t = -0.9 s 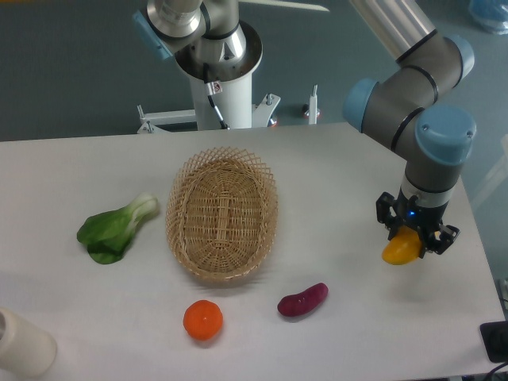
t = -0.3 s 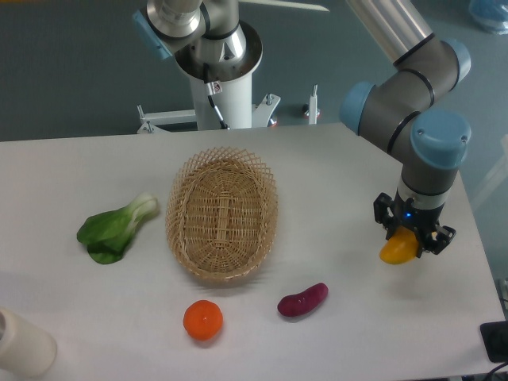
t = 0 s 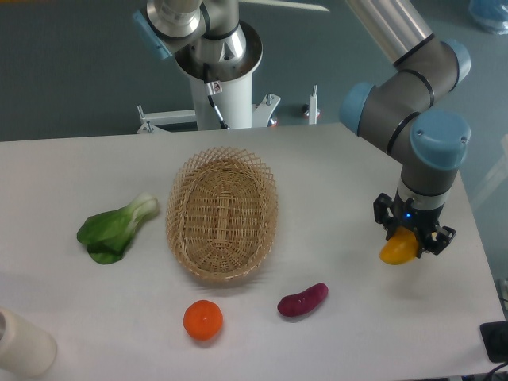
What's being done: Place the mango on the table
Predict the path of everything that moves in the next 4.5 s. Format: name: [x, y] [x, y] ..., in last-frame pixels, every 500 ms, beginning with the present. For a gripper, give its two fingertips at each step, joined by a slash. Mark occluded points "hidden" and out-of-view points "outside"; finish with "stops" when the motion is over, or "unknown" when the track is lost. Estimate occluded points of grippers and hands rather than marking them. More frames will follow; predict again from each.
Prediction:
yellow mango: [404, 240] [405, 239] [396, 244] [370, 245] [347, 246] [338, 249] stops
gripper: [414, 252]/[396, 242] [416, 251]/[397, 241] [406, 253]/[388, 244] [383, 263]/[365, 254] [349, 256]/[330, 244] [354, 261]/[321, 240] [369, 262]/[330, 240] [410, 257]/[367, 237] [444, 253]/[401, 229] [449, 250]/[407, 225]

